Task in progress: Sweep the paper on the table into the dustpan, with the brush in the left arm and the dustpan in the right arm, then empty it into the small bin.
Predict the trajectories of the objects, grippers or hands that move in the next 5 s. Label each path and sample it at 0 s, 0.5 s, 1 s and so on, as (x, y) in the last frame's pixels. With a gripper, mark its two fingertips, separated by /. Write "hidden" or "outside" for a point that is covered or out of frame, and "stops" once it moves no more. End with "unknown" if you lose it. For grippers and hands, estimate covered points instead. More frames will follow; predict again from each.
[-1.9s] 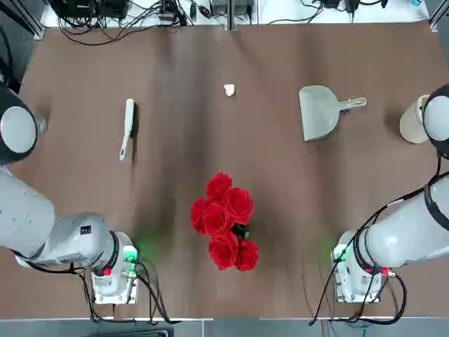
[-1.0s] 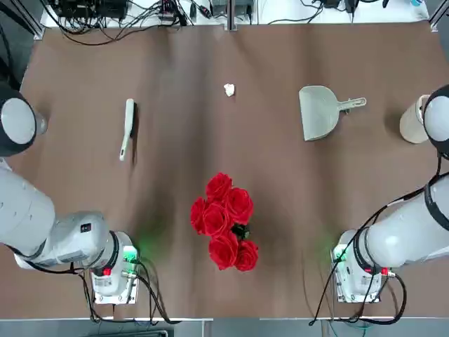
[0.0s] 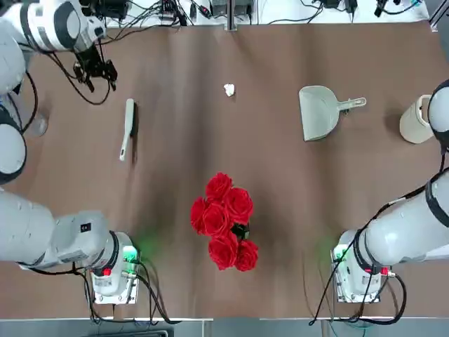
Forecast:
white hand brush with black bristles: (129, 127) (129, 127) (129, 127) (129, 127) (129, 127) (129, 127) (129, 127) (129, 126) (129, 118) (132, 104) (142, 92)
left gripper: (92, 92)/(114, 90) (102, 114)/(123, 111) (112, 136)/(131, 132) (118, 146)/(136, 143) (120, 147)/(135, 146) (121, 147)/(133, 146) (123, 147)/(131, 147) (122, 146)/(129, 146) (122, 138)/(129, 138) (125, 126)/(132, 126) (133, 114)/(140, 115)
right gripper: (377, 16)/(375, 1) (375, 40)/(371, 24) (373, 63)/(367, 47) (368, 87)/(361, 70) (364, 100)/(358, 82) (362, 105)/(356, 87) (360, 111)/(355, 92) (357, 111)/(354, 97) (355, 110)/(353, 100) (354, 108)/(352, 100) (349, 107)/(348, 100)

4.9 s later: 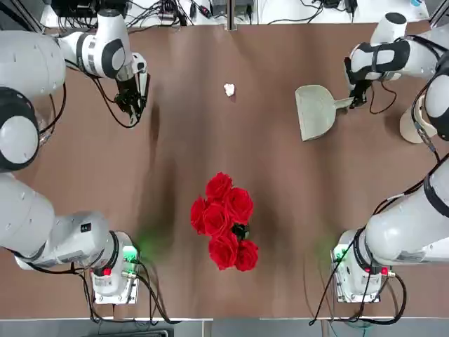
white hand brush with black bristles: (140, 93) (149, 88) (161, 91) (175, 95) (187, 95) (196, 95) (203, 96) (209, 97) (216, 99) (223, 101) (228, 104)
pale green dustpan: (320, 111) (308, 109) (297, 107) (287, 105) (279, 102) (273, 101) (270, 101) (267, 100) (265, 99) stops
left gripper: (132, 115)/(139, 116) (138, 111)/(145, 112) (150, 113)/(157, 114) (164, 117)/(171, 117) (175, 116)/(182, 117) (186, 115)/(192, 116) (195, 117)/(201, 118) (201, 118)/(207, 119) (207, 120)/(214, 120) (214, 122)/(221, 122) (220, 124)/(226, 124)
right gripper: (351, 107)/(350, 100) (340, 107)/(338, 100) (329, 107)/(328, 99) (318, 106)/(318, 97) (310, 105)/(310, 97) (304, 105)/(304, 96) (300, 105)/(300, 96) (296, 105)/(296, 96) (294, 105)/(294, 95) stops

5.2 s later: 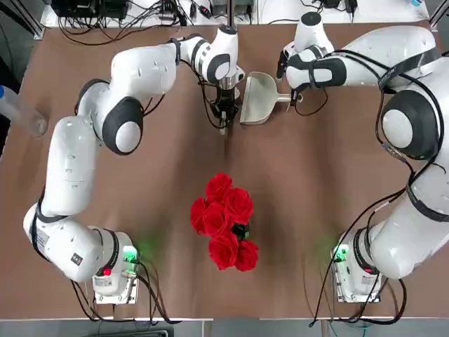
white hand brush with black bristles: (229, 105) (232, 106) (241, 108) (244, 107) (223, 88) (184, 69) (142, 65) (114, 70) (118, 85) (129, 99) (133, 104)
pale green dustpan: (262, 98) (262, 98) (262, 98) (262, 98) (270, 93) (281, 78) (293, 62) (304, 50) (322, 40) (342, 34) (360, 30)
crumpled white paper: (236, 93) (240, 95) (256, 97) (257, 104) (262, 95) (273, 80) (283, 64) (293, 50) (311, 38) (331, 30) (348, 26)
left gripper: (221, 125)/(227, 125) (224, 127)/(230, 127) (234, 128)/(240, 128) (238, 128)/(244, 128) (216, 111)/(223, 111) (178, 93)/(185, 93) (136, 89)/(143, 90) (104, 93)/(113, 94) (109, 106)/(116, 107) (120, 120)/(127, 120) (123, 124)/(131, 125)
right gripper: (292, 105)/(292, 95) (292, 105)/(292, 95) (292, 105)/(292, 95) (292, 105)/(292, 95) (299, 98)/(300, 88) (312, 84)/(314, 74) (324, 71)/(327, 62) (335, 62)/(338, 52) (350, 57)/(353, 48) (367, 56)/(371, 47) (381, 55)/(386, 46)

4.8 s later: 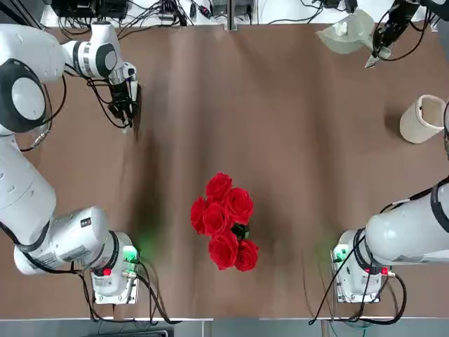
pale green dustpan: (351, 33) (372, 26) (397, 24) (419, 28) (411, 19) (407, 5) (403, 5) (396, 11) (399, 18) (401, 21) (407, 35)
crumpled white paper: (340, 29) (360, 21) (387, 16) (410, 18) hidden hidden hidden hidden hidden hidden hidden
left gripper: (123, 124)/(131, 124) (123, 124)/(131, 125) (123, 125)/(132, 125) (118, 120)/(135, 120) (98, 84)/(120, 83) (70, 38)/(93, 36) outside outside outside outside outside
right gripper: (374, 56)/(378, 48) (392, 53)/(397, 44) (414, 53)/(419, 44) (431, 58)/(436, 50) (414, 48)/(420, 41) (399, 29)/(406, 23) (391, 29)/(398, 24) (384, 40)/(392, 35) (387, 46)/(395, 41) (388, 48)/(396, 44) (392, 56)/(400, 52)

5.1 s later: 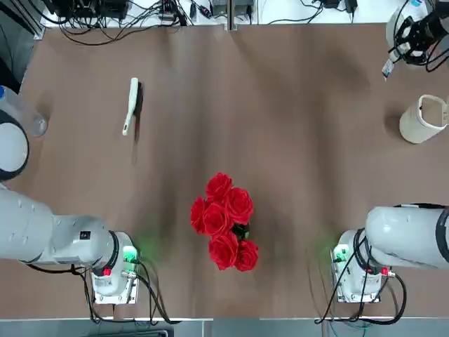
pale green dustpan: (408, 38) (411, 52) (420, 57) (421, 59) (420, 65) (423, 69) (424, 71) (424, 72) (425, 74) (420, 70) (413, 63)
right gripper: (393, 58)/(401, 54) (394, 65)/(403, 61) (403, 69)/(411, 65) (403, 70)/(411, 66) (402, 75)/(410, 70) (405, 79)/(412, 73) (406, 78)/(413, 73) (406, 78)/(413, 73) (407, 78)/(414, 72) (403, 76)/(409, 70) (397, 72)/(403, 66)

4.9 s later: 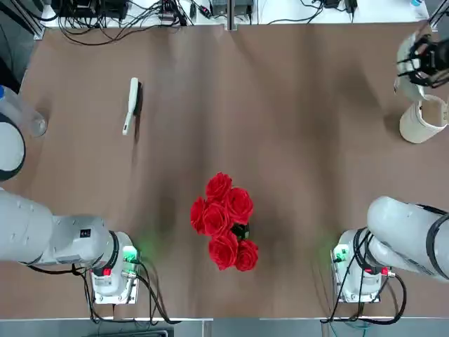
pale green dustpan: (417, 67) (396, 47) (376, 27) (359, 31) (341, 47) (330, 83) (324, 102) (321, 106) (318, 108) stops
right gripper: (399, 74)/(405, 68) (388, 64)/(394, 57) (376, 53)/(383, 46) (375, 56)/(381, 48) (377, 64)/(380, 55) (368, 78)/(368, 69) (359, 90)/(358, 82) (355, 95)/(352, 87) (351, 99)/(348, 91) (350, 101)/(347, 90) (350, 100)/(346, 84)

